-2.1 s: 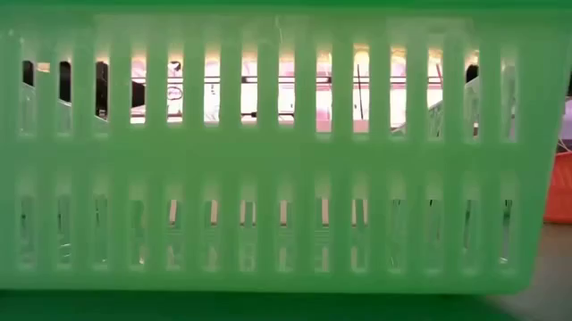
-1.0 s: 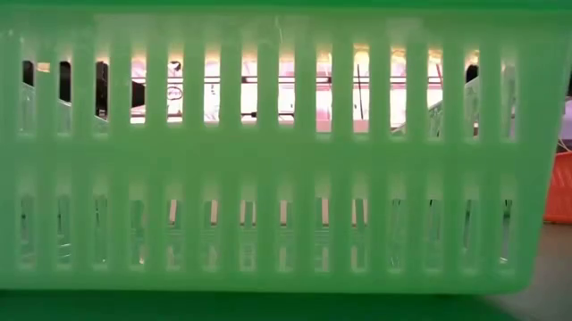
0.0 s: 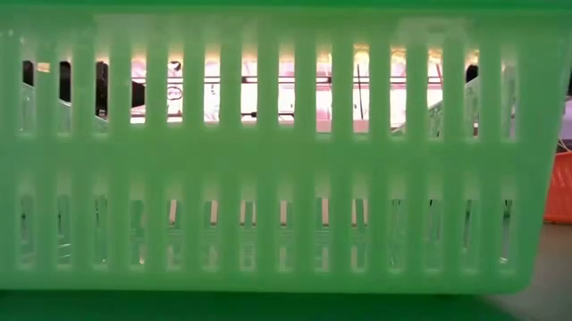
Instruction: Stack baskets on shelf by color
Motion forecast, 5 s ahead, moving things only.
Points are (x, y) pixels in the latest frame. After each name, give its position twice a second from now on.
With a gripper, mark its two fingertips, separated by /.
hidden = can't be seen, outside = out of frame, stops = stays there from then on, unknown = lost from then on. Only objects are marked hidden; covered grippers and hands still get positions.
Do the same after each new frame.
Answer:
green slotted basket: (469, 196) (469, 196) (469, 196) (469, 196) (469, 196) (469, 196) (461, 183) (418, 119) (392, 77) (414, 105) (421, 113)
robot's left gripper: (153, 99)/(156, 94) (153, 99)/(156, 95) (153, 84)/(156, 81) (153, 72)/(155, 66) (154, 80)/(156, 75) (158, 84)/(160, 81) (163, 82)/(166, 79) (163, 83)/(166, 81) (163, 81)/(166, 77) (163, 84)/(166, 81) (163, 86)/(166, 82)
robot's right gripper: (464, 84)/(457, 87) (461, 49)/(455, 52) (413, 58)/(412, 62) (388, 70)/(391, 79) (406, 103)/(411, 106) (460, 167)/(459, 166) (469, 191)/(466, 190) (425, 142)/(425, 143) (404, 68)/(404, 68) (429, 111)/(431, 111) (425, 111)/(432, 112)

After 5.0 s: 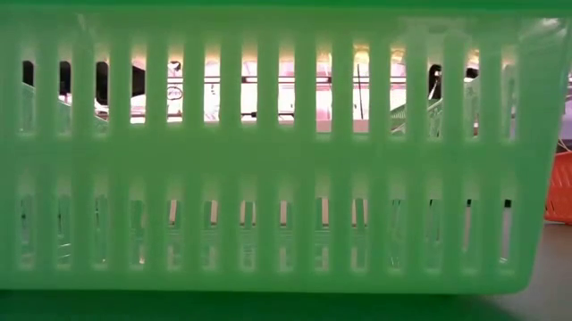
green slotted basket: (264, 147) (264, 147) (264, 147) (264, 147) (264, 147) (264, 147) (273, 149) (295, 77) (327, 3) (378, 16) (411, 59)
robot's left gripper: (163, 86)/(166, 82) (164, 86)/(166, 82) (164, 87)/(167, 84) (164, 92)/(167, 89) (164, 83)/(167, 80) (162, 70)/(165, 66) stops
robot's right gripper: (425, 111)/(432, 112) (418, 69)/(428, 73) (367, 35)/(373, 43) (332, 38)/(334, 47) (292, 45)/(291, 62) (293, 91)/(293, 113) (331, 149)/(327, 159) (373, 157)/(372, 158) outside (411, 16)/(411, 16) (441, 69)/(442, 69)

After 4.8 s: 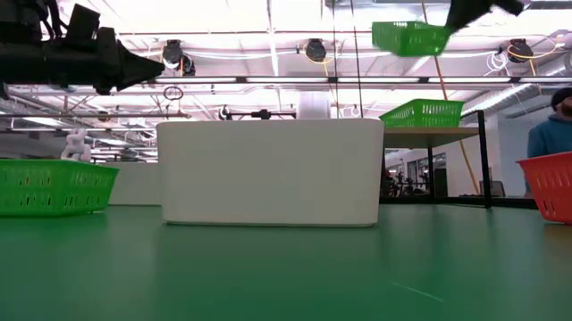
green slotted basket: (411, 38) (411, 91) (425, 105) (421, 110) stops
white plastic bin: (270, 172) (270, 172) (270, 172) (270, 172) (270, 172) (270, 172) (269, 172) (267, 171) (245, 137) (242, 123) (279, 151)
robot's left gripper: (162, 72)/(165, 68) (163, 78)/(166, 75) (164, 83)/(167, 80) (164, 86)/(167, 82) (164, 98)/(166, 95) (153, 141)/(154, 139) (135, 114)/(131, 110) (129, 96)/(135, 93) (128, 94)/(134, 91) (127, 99)/(133, 96) (124, 103)/(130, 100)
robot's right gripper: (443, 49)/(443, 50) (446, 91)/(447, 91) (461, 102)/(461, 102) (448, 103)/(458, 106) (419, 55)/(427, 61) (274, 13)/(276, 23) (171, 41)/(175, 46) (76, 96)/(83, 93) (40, 145)/(52, 128) (70, 147)/(74, 133) (82, 104)/(86, 94)

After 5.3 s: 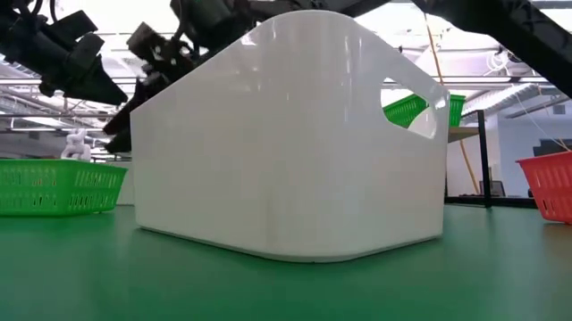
green slotted basket: (54, 187) (60, 179) (84, 159) (163, 105) hidden (418, 72) (418, 75) (424, 87) (423, 95) (422, 102) (421, 104)
white plastic bin: (290, 148) (290, 148) (295, 147) (311, 143) stops
robot's right gripper: (104, 144)/(105, 128) (93, 187)/(91, 162) (106, 184)/(105, 183) (211, 75)/(210, 75) (369, 46)/(369, 46) (424, 66)/(424, 66) (430, 75)/(430, 75) (437, 82)/(437, 82) (436, 94)/(434, 94) (430, 60)/(428, 61) (435, 85)/(423, 87)

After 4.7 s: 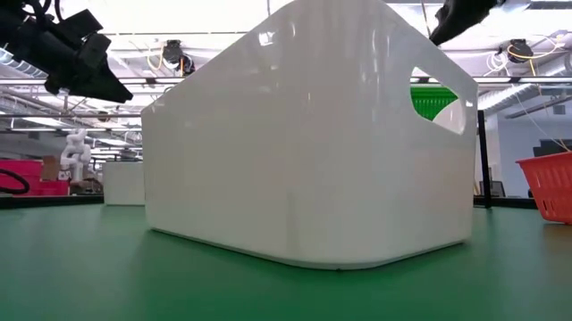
red slotted basket: (556, 187) (556, 187) (563, 181) (531, 187) (523, 188) (477, 143) (419, 86) (362, 29) hidden hidden hidden
robot's left gripper: (128, 101)/(134, 99) (124, 114)/(130, 112) (126, 122)/(133, 122) (126, 121)/(133, 121) (123, 125)/(129, 126) (120, 129)/(127, 131) (121, 130)/(127, 131) (121, 129)/(128, 130) (126, 124)/(133, 126) stops
robot's right gripper: (430, 52)/(425, 56) (483, 105)/(461, 107) outside/(534, 176) (427, 144)/(417, 138) outside/(555, 114) outside outside outside (335, 53)/(335, 53) (364, 100)/(364, 100) (373, 103)/(373, 102)

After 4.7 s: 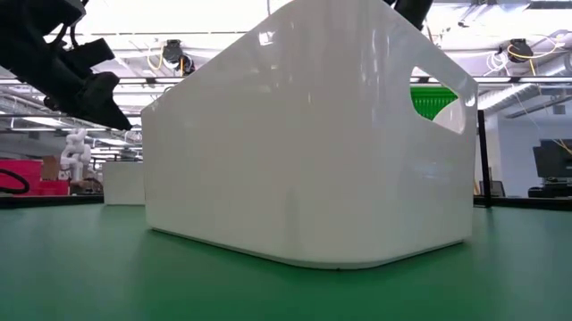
robot's left gripper: (126, 127)/(132, 128) (126, 127)/(132, 128) (126, 127)/(132, 128) (126, 126)/(133, 127) (126, 128)/(132, 129) (126, 128)/(133, 128) (136, 116)/(143, 116) (136, 119)/(142, 119) (136, 119)/(142, 119) (137, 117)/(143, 117) (134, 125)/(140, 124)
robot's right gripper: (370, 102)/(370, 102) (373, 100)/(372, 99) (347, 104)/(337, 99) (341, 180)/(327, 170) (333, 199)/(328, 195) (314, 43)/(314, 43) (329, 34)/(329, 34) (351, 84)/(351, 84) (361, 87)/(361, 87) (359, 87)/(358, 88) (358, 84)/(358, 84)

